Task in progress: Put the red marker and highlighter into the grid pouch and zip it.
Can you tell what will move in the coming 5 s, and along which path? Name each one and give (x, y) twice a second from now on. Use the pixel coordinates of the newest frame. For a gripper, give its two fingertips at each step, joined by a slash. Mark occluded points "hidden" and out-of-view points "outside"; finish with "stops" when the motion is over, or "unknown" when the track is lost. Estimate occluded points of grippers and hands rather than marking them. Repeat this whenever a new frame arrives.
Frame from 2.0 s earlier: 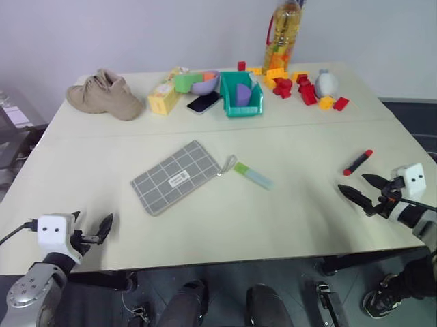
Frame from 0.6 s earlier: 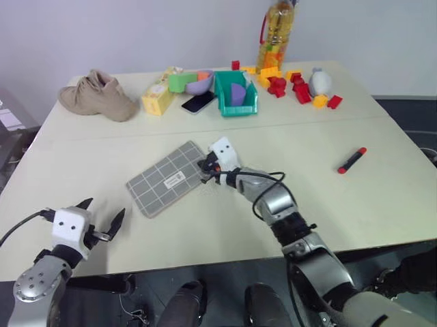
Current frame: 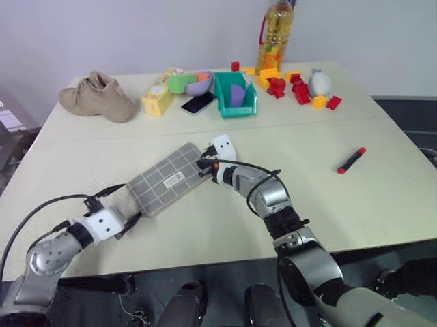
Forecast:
gray grid pouch: (171, 179) (170, 178) (167, 174) (177, 156) (188, 153) (196, 151) (207, 152) (216, 158) (213, 156) (219, 153) (203, 144)
left gripper: (126, 184)/(143, 212) (153, 177)/(160, 210) (163, 190)/(161, 198) (157, 165)/(160, 169) (169, 164)/(173, 167) (178, 162)/(182, 165) (185, 156)/(189, 159) (189, 152)/(193, 155) (192, 162)/(196, 166) (196, 161)/(200, 168) (183, 152)/(187, 155)
right gripper: (197, 165)/(196, 161) (195, 168)/(193, 165) (198, 164)/(197, 161) (214, 137)/(227, 129) (221, 138)/(227, 134) (219, 144)/(221, 142) (192, 164)/(194, 162) (187, 171)/(189, 169) (195, 166)/(199, 160) (190, 172)/(194, 169) (231, 171)/(241, 156)

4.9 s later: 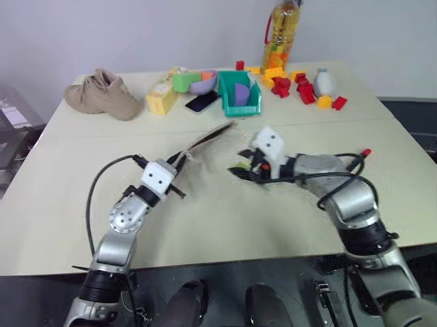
gray grid pouch: (203, 144) (202, 145) (204, 145) (212, 146) (221, 164) (221, 174) (224, 165) (229, 153) (227, 151) stops
green and blue highlighter: (252, 176) (254, 173) (251, 146) (249, 145) (249, 168) (247, 176) (244, 164) (243, 151) (240, 148) stops
red and black marker: (354, 161) (354, 161) (354, 161) (354, 161) (354, 161) (354, 161) (354, 161) (354, 161) (340, 150) (275, 151) (261, 159)
left gripper: (183, 151)/(187, 155) (183, 153)/(187, 157) (187, 155)/(191, 159) (195, 158)/(199, 162) (206, 175)/(208, 179) (213, 184)/(212, 191) (213, 175)/(214, 180) (213, 163)/(216, 168) (211, 161)/(214, 166) (206, 159)/(209, 163) (209, 161)/(212, 166)
right gripper: (227, 169)/(238, 153) (253, 180)/(261, 172) (251, 156)/(260, 146) (249, 155)/(258, 145) (249, 175)/(254, 163) (242, 194)/(247, 169) (277, 185)/(287, 163) (331, 173)/(346, 163) (335, 159)/(344, 155) (285, 163)/(289, 154) (273, 169)/(277, 160)

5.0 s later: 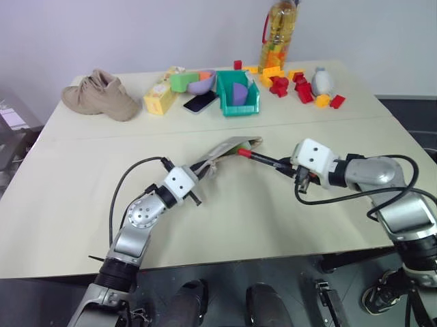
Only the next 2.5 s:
gray grid pouch: (225, 151) (236, 163) (240, 157) (239, 146) (237, 136) (238, 131)
green and blue highlighter: (238, 147) (252, 160) (255, 153) (252, 138) (250, 123) (250, 116)
red and black marker: (262, 159) (249, 168) (242, 158) (241, 145) (241, 131) (242, 125)
left gripper: (208, 160)/(211, 165) (224, 172)/(225, 176) (221, 163)/(223, 168) (219, 152)/(223, 156) (218, 141)/(223, 144) (220, 136)/(225, 138)
right gripper: (275, 169)/(279, 159) (249, 170)/(251, 164) (260, 164)/(264, 136) (248, 155)/(251, 138) (236, 147)/(238, 140) (232, 140)/(234, 138)

